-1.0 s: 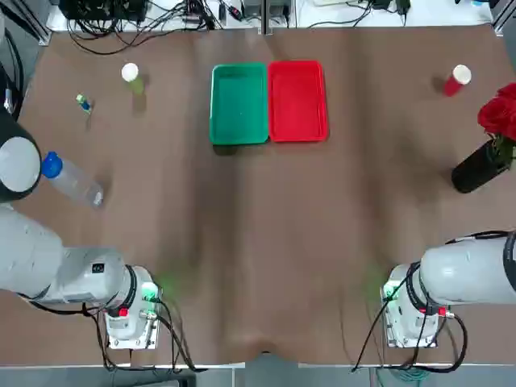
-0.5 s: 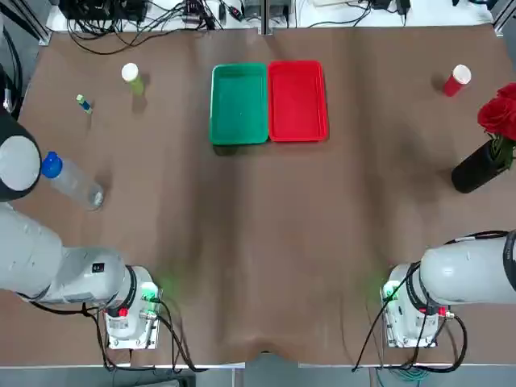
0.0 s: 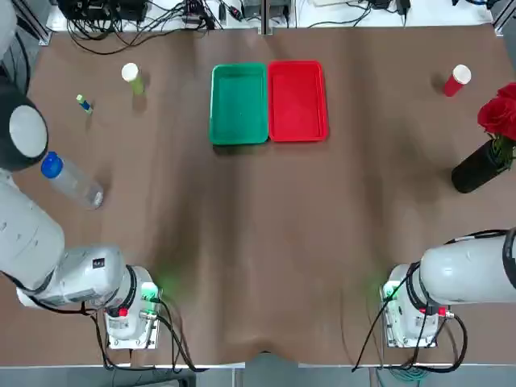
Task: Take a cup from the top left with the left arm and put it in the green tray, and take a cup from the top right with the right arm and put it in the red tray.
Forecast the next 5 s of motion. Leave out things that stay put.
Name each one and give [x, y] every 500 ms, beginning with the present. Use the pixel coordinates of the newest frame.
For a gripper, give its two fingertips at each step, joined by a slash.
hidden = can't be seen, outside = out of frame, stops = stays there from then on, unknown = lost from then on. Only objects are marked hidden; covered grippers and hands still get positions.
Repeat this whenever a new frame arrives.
light green cup: [133, 78] [133, 78] [133, 78] [133, 78] [131, 78] [133, 64] [160, 69] [195, 79] [229, 90] [231, 90] [233, 93]
red cup: [457, 80] [457, 80] [457, 80] [457, 80] [457, 80] [457, 80] [457, 80] [458, 81] [458, 81] [456, 81] [438, 67]
left gripper: outside [103, 42]/[128, 38] [119, 68]/[140, 64] [125, 77]/[143, 72] [122, 73]/[139, 71] [123, 56]/[140, 55] [151, 61]/[168, 60] [186, 72]/[202, 70] [221, 82]/[237, 81] [223, 84]/[239, 83] [223, 84]/[243, 81]
right gripper: [454, 3]/[489, 8] [449, 9]/[480, 13] [455, 27]/[482, 33] [439, 58]/[463, 62] [443, 66]/[467, 69] [442, 70]/[464, 71] [444, 72]/[464, 72] [447, 74]/[465, 72] [451, 76]/[466, 73] [451, 75]/[465, 72] [433, 57]/[448, 54]

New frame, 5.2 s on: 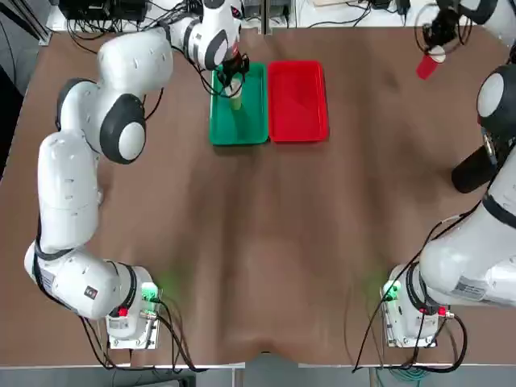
red cup: [431, 62] [389, 52] [362, 66] [334, 80] [306, 94] stops
left gripper: [223, 85]/[244, 80] [205, 50]/[229, 35] outside outside outside outside outside outside outside outside outside
right gripper: [427, 49]/[442, 47] [385, 34]/[401, 31] [357, 51]/[372, 49] [329, 67]/[343, 66] [301, 84]/[314, 83] [299, 85]/[313, 85] [297, 85]/[312, 86] outside outside outside outside

